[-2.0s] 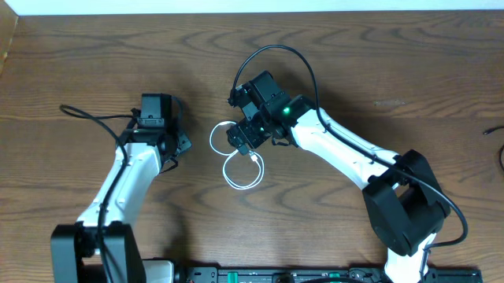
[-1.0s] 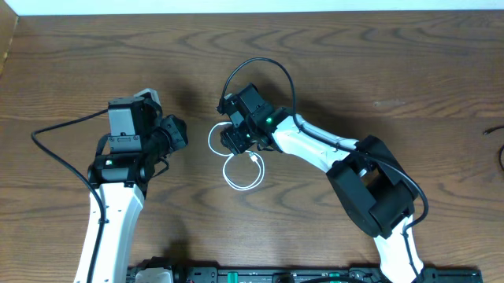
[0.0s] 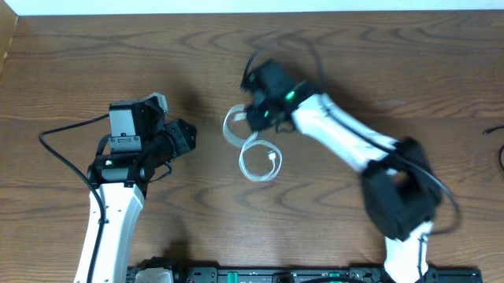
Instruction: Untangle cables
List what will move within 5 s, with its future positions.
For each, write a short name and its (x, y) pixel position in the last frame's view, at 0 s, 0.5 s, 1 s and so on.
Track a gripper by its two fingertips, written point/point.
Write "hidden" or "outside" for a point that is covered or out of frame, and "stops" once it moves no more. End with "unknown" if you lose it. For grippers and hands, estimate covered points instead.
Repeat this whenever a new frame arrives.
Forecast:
white USB cable: (252, 144) (264, 105) (286, 84) (310, 88) (313, 91) (314, 96) (313, 96) (302, 108) (285, 126) (269, 125) (274, 132)
robot's left gripper: (183, 134)/(197, 129) (206, 135)/(221, 130) (233, 138)/(246, 136) (266, 129)/(280, 136) (290, 129)/(300, 143) (292, 116)/(303, 133) (307, 118)/(307, 119) (297, 111)/(298, 112) (292, 110)/(293, 111) (271, 101)/(272, 102) (274, 107)/(274, 108)
robot's right gripper: (254, 111)/(254, 111) (282, 47)/(282, 47) (297, 44)/(297, 44) (324, 49)/(324, 49) (328, 51)/(328, 51) (321, 60)/(321, 60) (317, 64)/(317, 64) (324, 70)/(369, 63) (329, 94)/(377, 86) (306, 107)/(344, 85) (287, 120)/(314, 90)

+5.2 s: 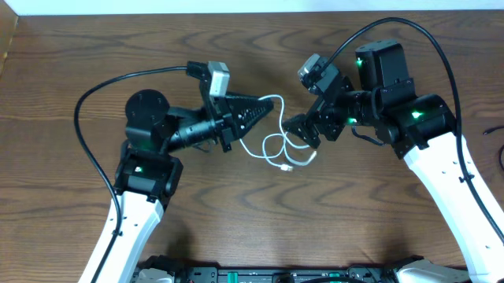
white USB cable: (277, 137) (260, 129) (266, 134) (262, 131) (269, 126) (269, 116) (291, 111) (332, 97) (373, 83) (413, 68) hidden
robot's left gripper: (271, 102)/(272, 103) (267, 98)/(268, 99) (269, 100)/(270, 101) (270, 103)/(271, 104) (270, 103)/(271, 104) (268, 103)/(272, 112) (266, 100)/(274, 117) (239, 84)/(259, 95) (236, 104)/(257, 112) (268, 120)/(287, 133) (291, 136)/(310, 154)
robot's right gripper: (283, 125)/(307, 92) (275, 127)/(291, 89) (265, 121)/(277, 85) (264, 109)/(273, 80) (269, 90)/(269, 90) (280, 91)/(280, 91) (307, 82)/(307, 82) (329, 67)/(329, 67) (386, 57)/(386, 57) outside outside

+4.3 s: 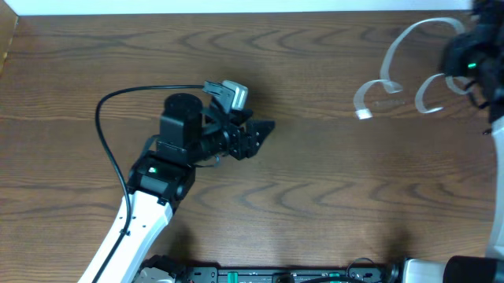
white USB cable: (413, 68) hidden hidden hidden (502, 58) (501, 61) (499, 65) (498, 69) stops
robot's left gripper: (255, 112)/(274, 124) (284, 131)/(303, 148) (298, 132)/(318, 152) (296, 134)/(317, 152) (297, 132)/(318, 150) (296, 134)/(318, 151) (296, 134)/(318, 151) (294, 133)/(319, 153) (264, 120)/(292, 138) (236, 123)/(267, 137) (198, 124)/(234, 133)
robot's right gripper: (456, 41)/(456, 41) outside outside outside outside outside outside outside outside outside outside

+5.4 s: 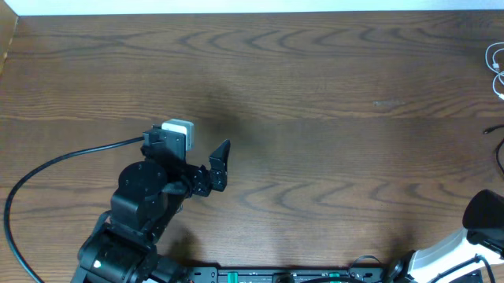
robot's left gripper: (185, 132)/(230, 143) (166, 135)/(214, 141) (151, 128)/(201, 128) (146, 142)/(195, 142) (132, 177)/(179, 171) (146, 167)/(193, 170) (187, 161)/(227, 184) (148, 160)/(194, 166) (132, 159)/(178, 160) (151, 154)/(194, 161) (159, 153)/(200, 160)
robot's right gripper: outside (492, 55)/outside (425, 68)/(479, 75) (393, 140)/(442, 144) (398, 155)/(447, 161) (398, 146)/(449, 150) (397, 149)/(448, 152) (395, 144)/(445, 147) (389, 141)/(438, 142) (393, 141)/(442, 145) (393, 142)/(442, 146)

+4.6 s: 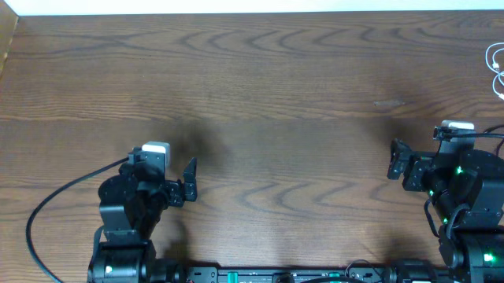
robot's left gripper: (154, 153)/(196, 160) (162, 153)/(203, 161) (157, 153)/(199, 159) (157, 154)/(199, 159) (157, 154)/(199, 159) (157, 154)/(199, 159) (156, 156)/(199, 161) (155, 193)/(197, 198) (150, 198)/(193, 205) (149, 189)/(193, 195) (160, 162)/(201, 167)
robot's right gripper: (393, 142)/(442, 145) (393, 142)/(442, 146) (393, 142)/(442, 146) (391, 155)/(439, 160) (390, 162)/(437, 166) (388, 170)/(435, 175) stops

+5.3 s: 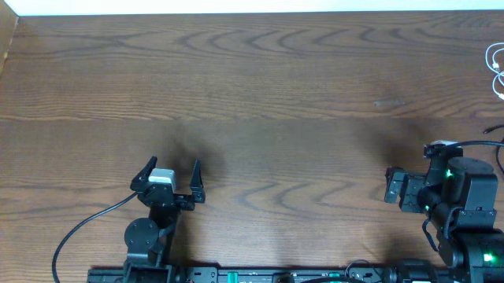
robot's right gripper: (388, 171)/(435, 175) (388, 171)/(435, 175) (388, 171)/(435, 175) (388, 171)/(435, 175) (388, 171)/(435, 175) (393, 160)/(441, 165) (396, 161)/(445, 164) (391, 161)/(438, 163) (389, 154)/(435, 156) (384, 154)/(429, 155) (380, 158)/(425, 158)

